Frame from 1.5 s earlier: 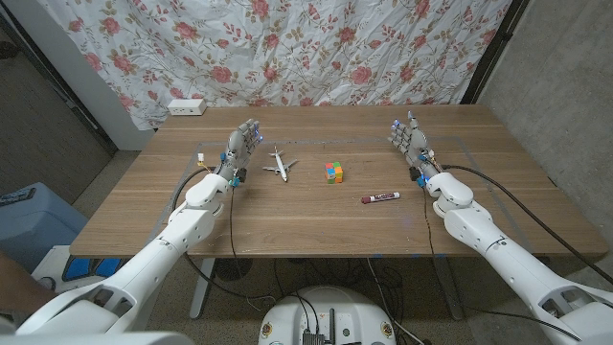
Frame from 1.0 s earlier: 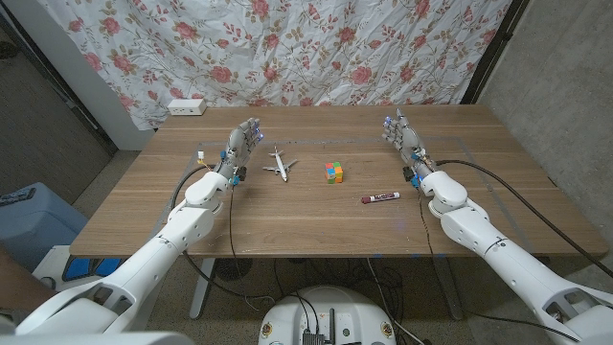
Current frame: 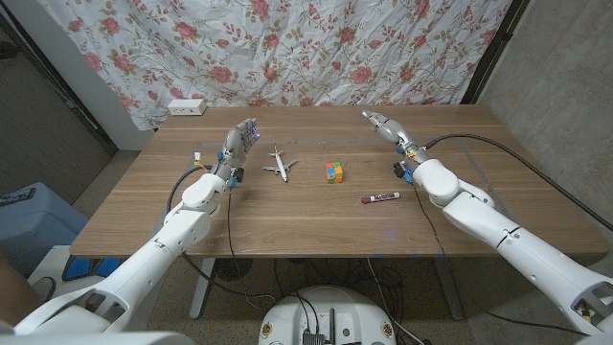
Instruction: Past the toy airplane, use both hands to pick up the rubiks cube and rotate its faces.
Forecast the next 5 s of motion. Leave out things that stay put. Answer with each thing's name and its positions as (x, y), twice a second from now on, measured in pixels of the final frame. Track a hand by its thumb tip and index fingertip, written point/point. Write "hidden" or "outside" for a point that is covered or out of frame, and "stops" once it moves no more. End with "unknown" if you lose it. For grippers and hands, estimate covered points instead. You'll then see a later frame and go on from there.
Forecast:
left robot hand: (255, 121)/(250, 119) (254, 122)/(250, 120) (253, 123)/(249, 121) (250, 126)/(246, 124) (248, 128)/(243, 127) (245, 130)/(240, 129) (243, 132)/(239, 131) stops
right robot hand: (364, 113)/(366, 112) (354, 124)/(359, 115) (343, 135)/(352, 118) (337, 145)/(344, 122) (331, 153)/(338, 127) (326, 158)/(332, 131) (326, 165)/(329, 136) (328, 171)/(327, 142) (329, 176)/(326, 146) (331, 181)/(327, 151) (334, 181)/(327, 155)

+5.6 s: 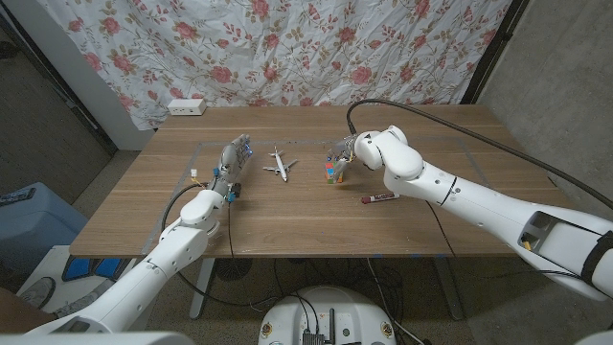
multicolored rubiks cube: (334, 172) (334, 172) (334, 172) (334, 172) (334, 172) (334, 172) (334, 172) (333, 172) (334, 169) (334, 166) (335, 160)
right robot hand: (335, 180)/(328, 157) (335, 179)/(328, 159) (335, 178)/(328, 159) (335, 177)/(329, 160) (334, 177)/(329, 161) (334, 176)/(329, 161) (334, 174)/(329, 161) (333, 173)/(329, 161) (334, 169)/(331, 158) (335, 166)/(332, 154) (337, 160)/(334, 149)

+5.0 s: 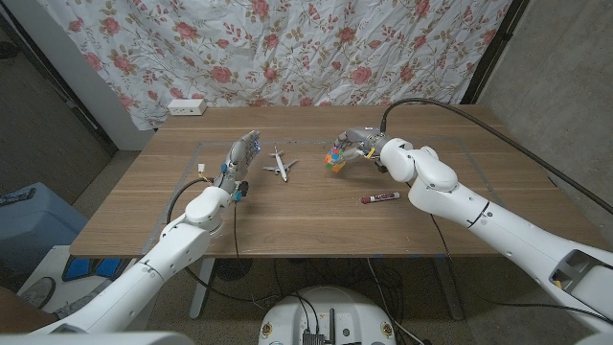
multicolored rubiks cube: (335, 160) (335, 154) (336, 149) (337, 145) (338, 143) (335, 140) (335, 138) stops
left robot hand: (259, 133)/(254, 131) (264, 128)/(261, 127) (269, 123)/(266, 122) (277, 121)/(275, 118) (286, 121)/(284, 116) (295, 121)/(292, 114) (306, 124)/(303, 116) (313, 127)/(311, 119) (321, 130)/(318, 123) (326, 133)/(323, 127) (328, 135)/(325, 128)
right robot hand: (337, 160)/(334, 149) (339, 154)/(337, 144) (341, 150)/(339, 139) (342, 146)/(341, 135) (343, 145)/(342, 133) (340, 143)/(340, 131) stops

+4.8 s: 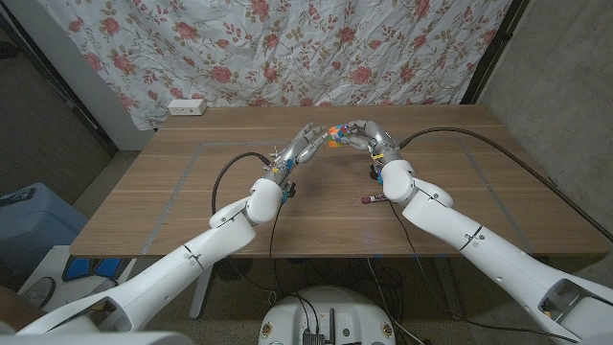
left robot hand: (328, 134)/(325, 127) (329, 135)/(327, 129) (331, 136)/(328, 129) (333, 136)/(329, 130) (334, 136)/(330, 130) (335, 138)/(332, 132) (336, 140)/(333, 134) (337, 140)/(334, 135) (337, 141)/(335, 135) (336, 143)/(333, 136) (329, 142)/(326, 136)

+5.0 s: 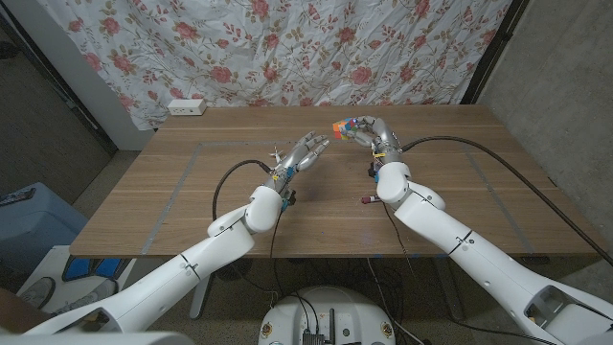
multicolored rubiks cube: (344, 129) (345, 131) (346, 135) (347, 139) (349, 144) (352, 149) (352, 153) (353, 158) (353, 161) stops
left robot hand: (329, 142)/(326, 136) (320, 138)/(319, 132) (310, 132)/(309, 127) (295, 126)/(295, 122) (280, 122)/(282, 119) (269, 121)/(272, 118) (260, 122)/(262, 119) (254, 124)/(256, 121) (252, 126)/(250, 124) (250, 129)/(244, 128) (251, 130)/(244, 129)
right robot hand: (348, 133)/(348, 122) (349, 135)/(349, 124) (351, 138)/(350, 127) (351, 142)/(351, 131) (353, 146)/(353, 135) (356, 150)/(354, 139) (356, 153)/(354, 143) (356, 157)/(353, 148) (356, 159)/(352, 150) (355, 161)/(351, 152) (354, 165)/(351, 153)

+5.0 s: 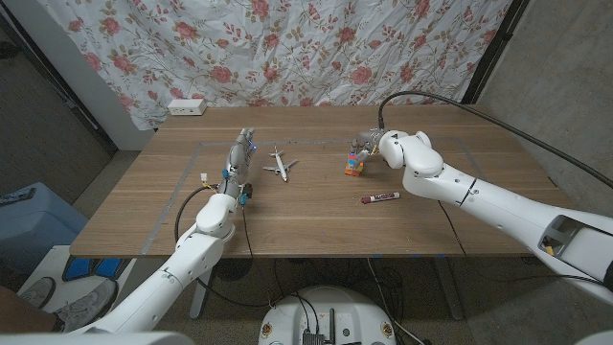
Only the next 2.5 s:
right robot hand: (354, 165)/(351, 153) (354, 167)/(351, 154) (351, 171)/(350, 151) (347, 171)/(349, 149) (345, 167)/(349, 145) (348, 156)/(352, 140)

